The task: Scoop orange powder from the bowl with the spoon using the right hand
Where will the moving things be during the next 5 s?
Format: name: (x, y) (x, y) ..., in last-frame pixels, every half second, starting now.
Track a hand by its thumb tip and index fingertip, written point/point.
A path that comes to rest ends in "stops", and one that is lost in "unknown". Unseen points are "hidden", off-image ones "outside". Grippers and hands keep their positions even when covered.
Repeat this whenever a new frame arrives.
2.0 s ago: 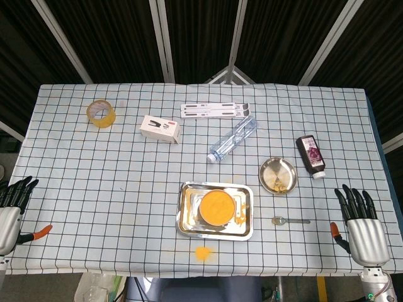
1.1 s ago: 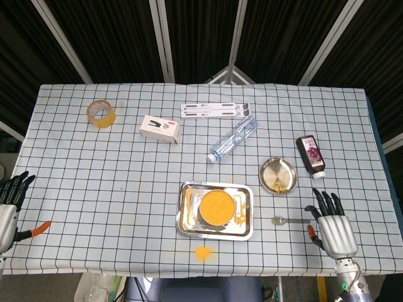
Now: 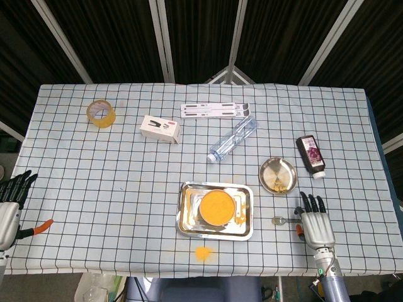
metal spoon: (290, 221) (290, 221) (290, 221) (290, 221) (290, 221) (290, 221) (289, 220) (286, 213) (270, 205) (244, 207) (239, 206)
left robot hand: (52, 220)/(37, 174) (57, 217)/(41, 171) (59, 215)/(43, 169) (59, 215)/(43, 169) (58, 216)/(42, 170) (57, 216)/(42, 170) stops
right robot hand: (298, 225)/(295, 213) (297, 223)/(295, 214) (297, 225)/(296, 216) (299, 223)/(298, 216) (300, 223)/(299, 218) (301, 223)/(300, 219) (301, 221)/(300, 218) (298, 216)/(298, 213) (283, 207)/(283, 204) (258, 209)/(258, 206) (250, 208)/(251, 204)

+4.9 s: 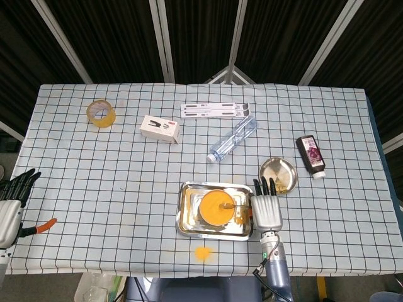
right robot hand: (251, 208)/(251, 204) (249, 208)/(250, 203) (250, 208)/(249, 202) (252, 211)/(250, 205) (252, 213)/(250, 207) (246, 212)/(244, 204) stops

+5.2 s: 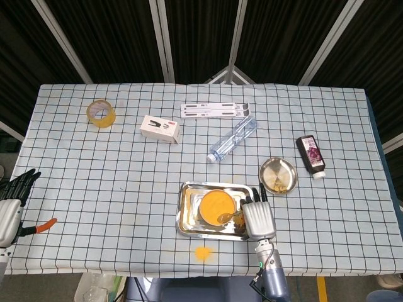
metal spoon: (236, 214) (236, 214) (237, 205) (237, 204) (239, 200) (243, 198) (243, 199) (239, 201) stops
right robot hand: (244, 213)/(242, 207) (244, 213)/(242, 207) (244, 208)/(243, 201) (243, 208)/(242, 201) (239, 204)/(236, 199) (240, 203)/(237, 198) (241, 203)/(238, 199) (235, 205)/(232, 201) stops

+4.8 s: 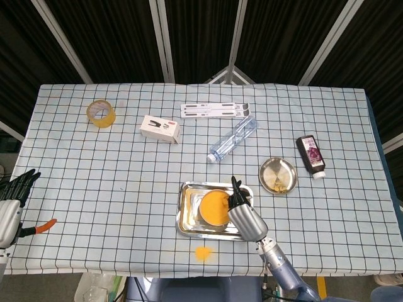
metal spoon: (237, 199) (234, 201) (230, 202) (224, 203) (230, 201) (231, 201) (229, 204) (240, 199) (241, 198) (234, 203) (226, 203)
right robot hand: (234, 203)/(230, 199) (230, 206)/(227, 203) (227, 206)/(223, 203) (220, 207)/(217, 204) (227, 205)/(224, 202) (228, 204)/(224, 201) (225, 207)/(222, 204) (237, 203)/(234, 199) (237, 202)/(234, 198) (230, 206)/(227, 203) (223, 206)/(219, 203)

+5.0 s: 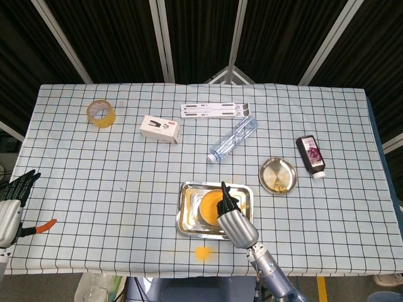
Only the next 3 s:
metal spoon: (226, 203) (232, 199) (242, 197) (288, 187) (289, 186) stops
right robot hand: (223, 206)/(219, 203) (228, 203)/(224, 199) (239, 200)/(236, 194) (288, 188)/(287, 182) (290, 186)/(288, 181) (293, 182)/(294, 174) (298, 182)/(300, 166)

